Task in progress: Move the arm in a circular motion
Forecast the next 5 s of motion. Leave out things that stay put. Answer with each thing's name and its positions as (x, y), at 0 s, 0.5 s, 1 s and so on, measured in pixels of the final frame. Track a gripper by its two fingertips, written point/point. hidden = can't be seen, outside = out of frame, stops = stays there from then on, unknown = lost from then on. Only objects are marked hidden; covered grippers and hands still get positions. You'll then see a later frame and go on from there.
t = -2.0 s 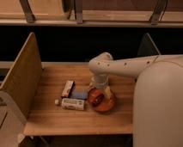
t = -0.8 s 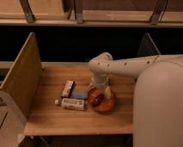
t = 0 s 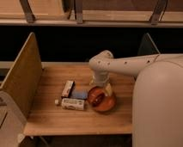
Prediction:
robot's right gripper: (91, 88)/(109, 95) (84, 75)/(101, 80) (70, 84)/(88, 85) (76, 93)/(94, 97) (76, 93)/(95, 98) (76, 94)/(95, 98) (76, 94)/(95, 98) (76, 94)/(95, 98) (84, 82)/(102, 88) (102, 70)/(119, 78) (96, 66)/(115, 71)

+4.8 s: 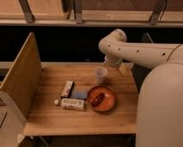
robot's right gripper: (105, 67)/(122, 75) (81, 66)/(100, 67) (60, 67)/(78, 66) (53, 73)/(72, 72) (61, 75)/(80, 76) (86, 75)/(105, 81) (82, 64)/(102, 66) (55, 70)/(75, 68) (53, 79)/(74, 78) (72, 78)/(92, 80) (81, 70)/(101, 72)

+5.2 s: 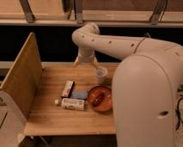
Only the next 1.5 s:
robot's right gripper: (76, 68)/(95, 69) (57, 73)/(77, 71) (53, 85)/(74, 85) (69, 87)/(89, 90)

